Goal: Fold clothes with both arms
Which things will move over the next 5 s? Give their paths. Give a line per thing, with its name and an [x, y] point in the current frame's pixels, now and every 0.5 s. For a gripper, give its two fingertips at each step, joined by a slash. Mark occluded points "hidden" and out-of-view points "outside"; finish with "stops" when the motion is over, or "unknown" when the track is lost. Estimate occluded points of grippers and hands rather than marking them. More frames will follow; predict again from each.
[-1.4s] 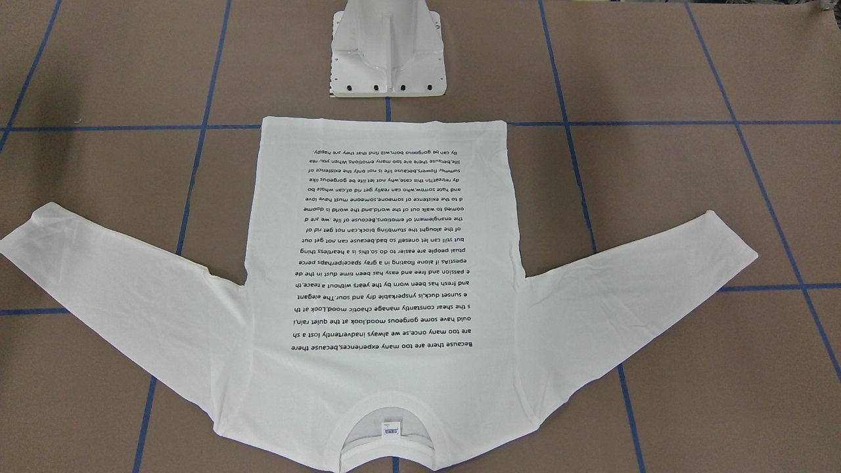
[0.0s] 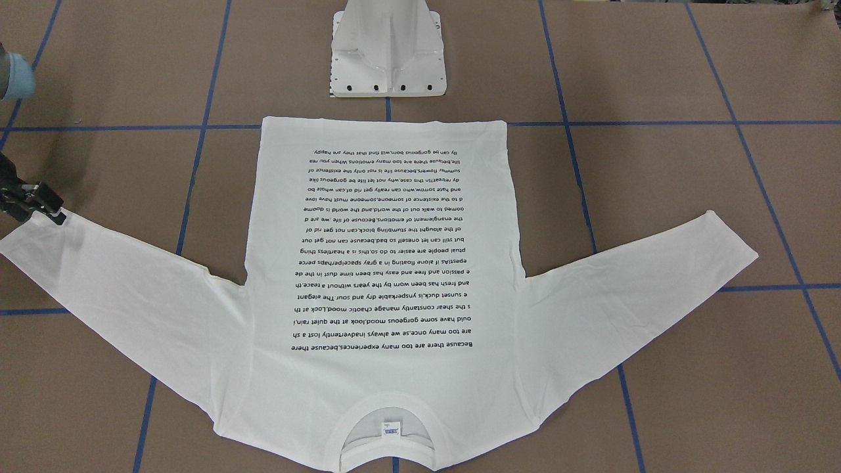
white long-sleeve shirt with black text: [384, 294] [384, 294] [385, 294] [388, 295] [394, 296] [403, 297] [413, 296] [422, 296] stops
robot's right gripper: [62, 223]/[25, 220] [59, 221]/[29, 218] [50, 221]/[48, 221] [85, 237]/[84, 237] [169, 294]/[167, 295] [280, 333]/[279, 334] [406, 322]/[405, 323] [471, 281]/[469, 281] [487, 251]/[486, 251] [491, 240]/[477, 248] [496, 233]/[452, 252]

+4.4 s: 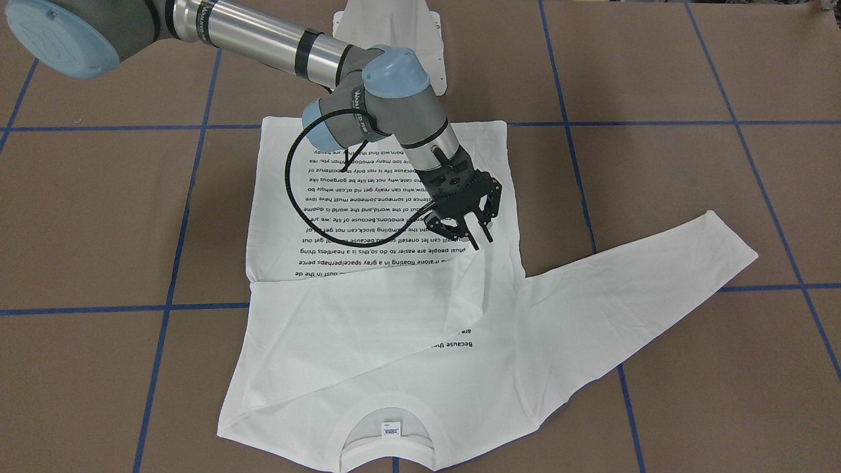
robot's left gripper: outside outside outside outside outside outside outside outside outside [833, 218]/[784, 207] [782, 223]/[741, 215]
robot's right gripper: [488, 243]/[483, 246] [497, 233]/[457, 251] [484, 249]/[436, 263] [508, 272]/[462, 282] [544, 268]/[498, 278] [575, 263]/[528, 272] [528, 284]/[473, 287] [369, 284]/[309, 286] [155, 280]/[85, 291] outside outside

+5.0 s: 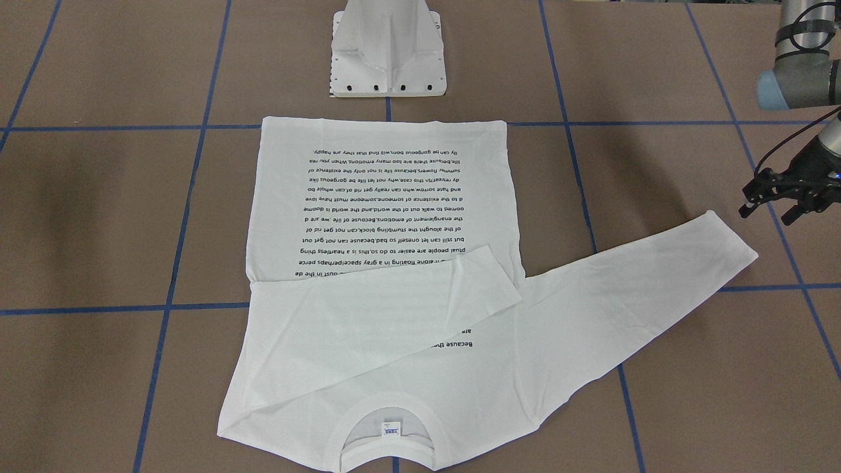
robot's left gripper: [785, 223]/[743, 215] [753, 222]/[716, 215] [737, 226]/[702, 220] [727, 228]/[694, 221] [723, 226]/[693, 220] [721, 221]/[693, 215] [718, 220]/[695, 215] [705, 218]/[704, 218] [688, 217]/[687, 217] [643, 244]/[642, 244] [572, 281]/[571, 281]

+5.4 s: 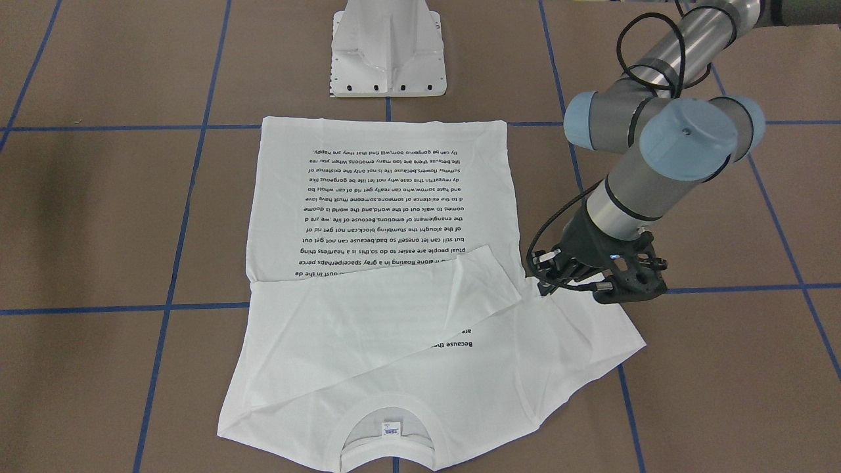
robot's left gripper: [499, 293]/[498, 293] [409, 279]/[408, 279] [354, 262]/[352, 261] [322, 239]/[321, 239] [313, 228]/[307, 226] [332, 230]/[294, 218] [376, 265]/[328, 251] [474, 290]/[423, 271] [554, 277]/[499, 249] [564, 238]/[509, 207] [564, 231]/[509, 200]
robot's right gripper: outside outside outside outside outside outside outside [157, 266]/[95, 268] [273, 287]/[217, 286] [327, 326]/[275, 321] [343, 321]/[293, 316]

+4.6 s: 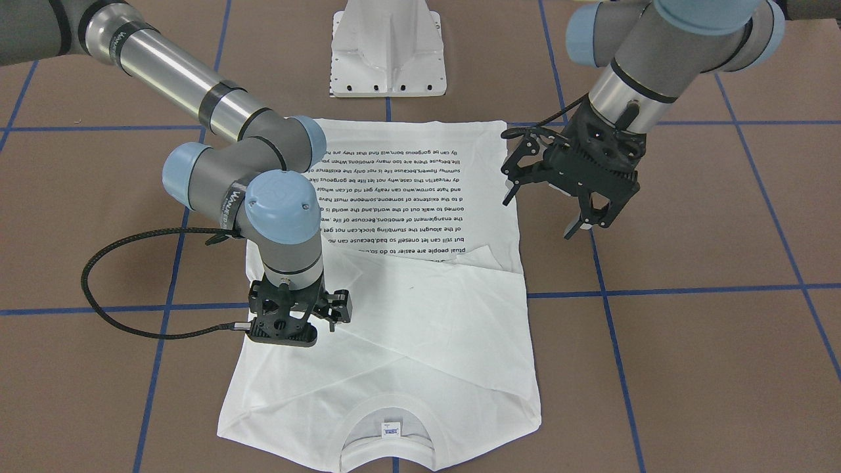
robot's left gripper: [564, 236]/[509, 205] [564, 231]/[509, 200] [563, 231]/[507, 199] [562, 231]/[507, 199] [562, 231]/[507, 199] [560, 230]/[506, 199] [565, 204]/[515, 182] [547, 161]/[502, 149] [518, 125]/[480, 119] stops
robot's right gripper: [330, 327]/[278, 322] [344, 320]/[294, 315] [336, 313]/[286, 308] [316, 302]/[266, 299] [265, 294]/[212, 297] [254, 287]/[198, 293] [230, 215]/[173, 217] [258, 150]/[208, 151] [264, 124]/[218, 124] stops

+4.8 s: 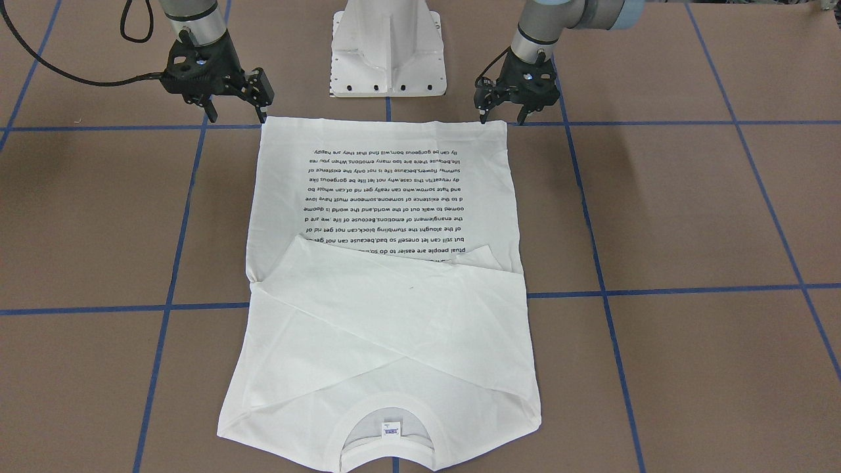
robot's left gripper: [516, 124]/[482, 122] [510, 128]/[480, 127] [506, 130]/[481, 129] [502, 130]/[485, 129] [492, 123]/[491, 123] [476, 112]/[476, 112] [462, 104]/[461, 103] stops
robot's right gripper: [263, 123]/[218, 122] [264, 123]/[218, 122] [263, 123]/[218, 122] [263, 123]/[217, 122] [261, 123]/[216, 122] [260, 128]/[216, 127] [263, 131]/[222, 130] [275, 127]/[239, 126] [277, 128]/[245, 127] [278, 126]/[251, 125] [277, 125]/[256, 124]

